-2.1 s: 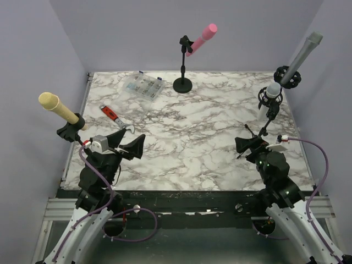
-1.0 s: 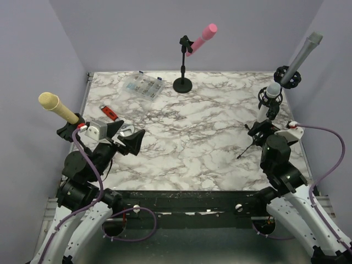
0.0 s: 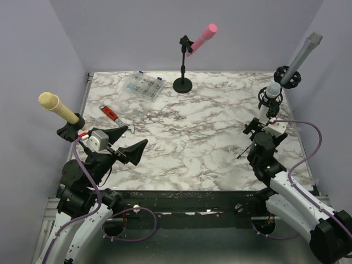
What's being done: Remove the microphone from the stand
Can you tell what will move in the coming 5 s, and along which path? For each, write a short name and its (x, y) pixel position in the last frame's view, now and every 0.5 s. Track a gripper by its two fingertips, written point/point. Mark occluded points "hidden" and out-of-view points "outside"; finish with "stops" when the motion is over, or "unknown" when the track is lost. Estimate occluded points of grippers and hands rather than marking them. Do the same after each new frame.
white microphone: (268, 101) (267, 102) (266, 102) (256, 99) (215, 103) (177, 114) (171, 120) stops
black tripod stand with shock mount: (263, 125) (262, 125) (259, 124) (249, 120) (214, 125) (183, 136) (180, 140) stops
robot's left gripper: (129, 127)/(147, 139) (132, 127)/(149, 139) (133, 127)/(151, 138) (134, 127)/(151, 138) (135, 127)/(152, 138) (136, 126)/(153, 138) stops
robot's right gripper: (256, 120)/(273, 130) (254, 123)/(268, 130) (252, 126)/(257, 128) (241, 124)/(246, 125) (206, 131)/(211, 130) (181, 143)/(185, 141) (178, 156)/(192, 147) (194, 136)/(211, 130) (170, 112)/(190, 104) (161, 115)/(176, 107) (161, 113)/(173, 107)

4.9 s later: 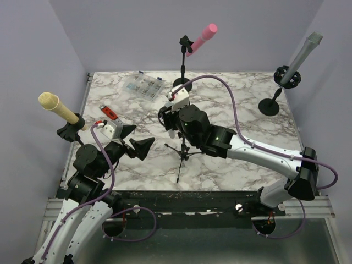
white microphone: (171, 120) (168, 117) (168, 107) (178, 95) (206, 84) hidden (232, 127) (231, 165) (226, 162) stops
robot's right gripper: (162, 112)/(174, 107) (160, 113)/(172, 107) (159, 101)/(171, 95) (176, 87)/(189, 80) (206, 78)/(220, 74) (228, 75)/(240, 74) (224, 113)/(234, 111) (224, 148)/(235, 147) (221, 145)/(231, 145) stops

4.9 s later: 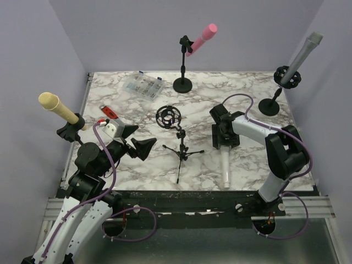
black tripod stand with shock mount: (178, 141) (178, 141) (178, 141) (178, 141) (178, 141) (178, 141) (178, 141) (177, 141) (176, 138) (176, 135) (178, 132)
robot's left gripper: (140, 127)/(156, 138) (140, 127)/(156, 138) (147, 130)/(161, 137) (150, 133)/(162, 141) (150, 134)/(163, 141) (150, 134)/(163, 142) (150, 134)/(162, 142) (149, 135)/(161, 143) (148, 135)/(160, 144) stops
robot's right gripper: (218, 146)/(232, 146) (214, 128)/(232, 128) (191, 144)/(198, 147) (187, 147)/(188, 152) (183, 149)/(183, 151) (184, 151)/(184, 154) (184, 151)/(184, 153) (183, 151)/(184, 152) (181, 149)/(183, 149) (179, 146)/(182, 144) (181, 143)/(185, 140)

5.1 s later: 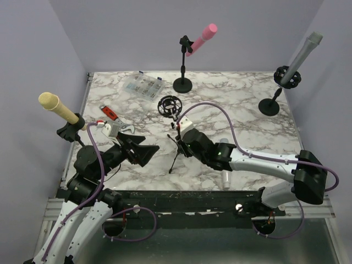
yellow microphone: (63, 111) (63, 111) (63, 111) (63, 111) (63, 111) (63, 111) (63, 111) (63, 111) (63, 111) (67, 112) (93, 111)
black round-base stand with clip: (84, 146) (84, 146) (84, 146) (84, 146) (84, 146) (84, 146) (84, 146) (84, 146) (84, 146) (87, 145) (108, 146)
robot's left gripper: (146, 137)/(159, 145) (146, 138)/(158, 146) (146, 138)/(158, 146) (146, 138)/(158, 145) (146, 138)/(158, 146) (146, 138)/(159, 145) (101, 122)/(122, 120) (59, 124)/(86, 112) (56, 115)/(77, 101) (65, 114)/(73, 110) (96, 111)/(104, 110)
robot's right gripper: (181, 143)/(185, 140) (181, 144)/(188, 139) (176, 136)/(193, 127) (179, 110)/(192, 106) (182, 127)/(193, 123) (183, 123)/(194, 120) (181, 122)/(193, 118) (183, 123)/(194, 118) (186, 124)/(198, 118) (185, 125)/(197, 119) (180, 127)/(192, 121)

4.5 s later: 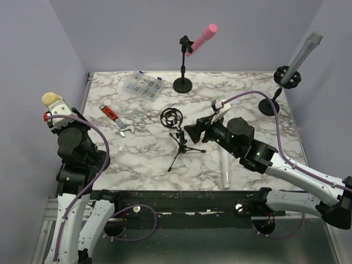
yellow microphone: (65, 112) (92, 111) (118, 111) (118, 118) (118, 116) (119, 115) (126, 114) (140, 111) (146, 105) (149, 102) (149, 103)
black round-base stand with clip: (86, 145) (106, 146) (127, 146) (129, 148) (129, 148) (129, 148) (130, 149) (135, 151) (138, 149) stops
robot's left gripper: (65, 114)/(73, 109) (92, 111)/(100, 110) (128, 111)/(134, 113) (120, 113)/(140, 121) (83, 137)/(108, 139) (81, 146)/(104, 142) (101, 140)/(123, 143) (115, 132)/(136, 139) (122, 124)/(142, 133) (128, 121)/(147, 129) (131, 121)/(148, 130)
robot's right gripper: (185, 125)/(197, 119) (181, 127)/(192, 121) (174, 128)/(187, 121) (149, 132)/(161, 118) (124, 125)/(136, 113) (115, 124)/(126, 115) (123, 121)/(128, 115) (135, 120)/(138, 113) (142, 115)/(142, 109) stops

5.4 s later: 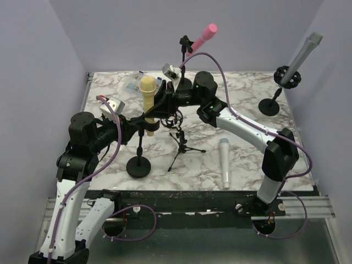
yellow microphone: (149, 105) (151, 97) (177, 73) (179, 79) (183, 85) (198, 95) (215, 132) (217, 166) (212, 164) stops
black round-base stand with clip: (140, 148) (140, 149) (137, 151) (136, 153) stops
robot's left gripper: (137, 124)/(139, 125) (133, 127)/(138, 129) (127, 135)/(133, 138) (124, 137)/(131, 140) (117, 139)/(137, 147) (103, 135)/(126, 143) (96, 127)/(120, 132) (96, 128)/(120, 133) stops
robot's right gripper: (144, 114)/(143, 109) (144, 107)/(144, 102) (167, 79)/(169, 73) (167, 86)/(169, 81) (171, 89)/(174, 84) (183, 96)/(188, 92) (212, 125)/(219, 125) (213, 163)/(219, 163) (208, 163)/(215, 163) stops

